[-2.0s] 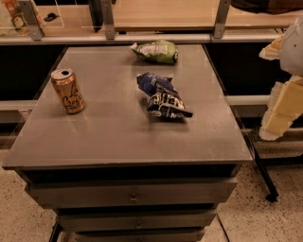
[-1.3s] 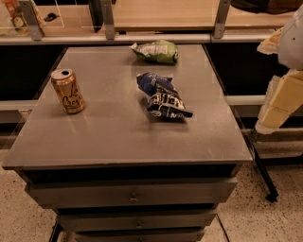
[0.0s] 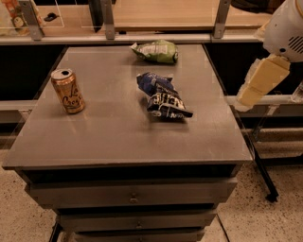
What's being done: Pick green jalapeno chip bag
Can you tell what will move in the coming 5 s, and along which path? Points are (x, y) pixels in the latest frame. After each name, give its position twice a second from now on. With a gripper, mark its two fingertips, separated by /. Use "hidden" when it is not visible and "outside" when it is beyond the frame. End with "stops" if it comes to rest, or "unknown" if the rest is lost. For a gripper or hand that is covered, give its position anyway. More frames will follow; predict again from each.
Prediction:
robot gripper with yellow fingers: (240, 108)/(240, 95) (227, 97)/(228, 87) (218, 84)/(218, 77) (211, 71)/(211, 64) (204, 59)/(204, 52) (195, 57)/(195, 49) (192, 58)/(192, 50) (187, 59)/(187, 51) (182, 60)/(183, 52) (175, 59)/(177, 51) (169, 57)/(171, 50)

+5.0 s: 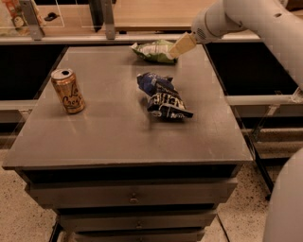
robot gripper with yellow fingers: (169, 57)/(171, 50) (161, 56)/(164, 49) (154, 57)/(157, 49) (147, 55)/(150, 47) (145, 56)/(146, 48) (145, 57)/(145, 48) (145, 58)/(145, 49) (149, 52)/(149, 47) (153, 44)/(152, 42) stops

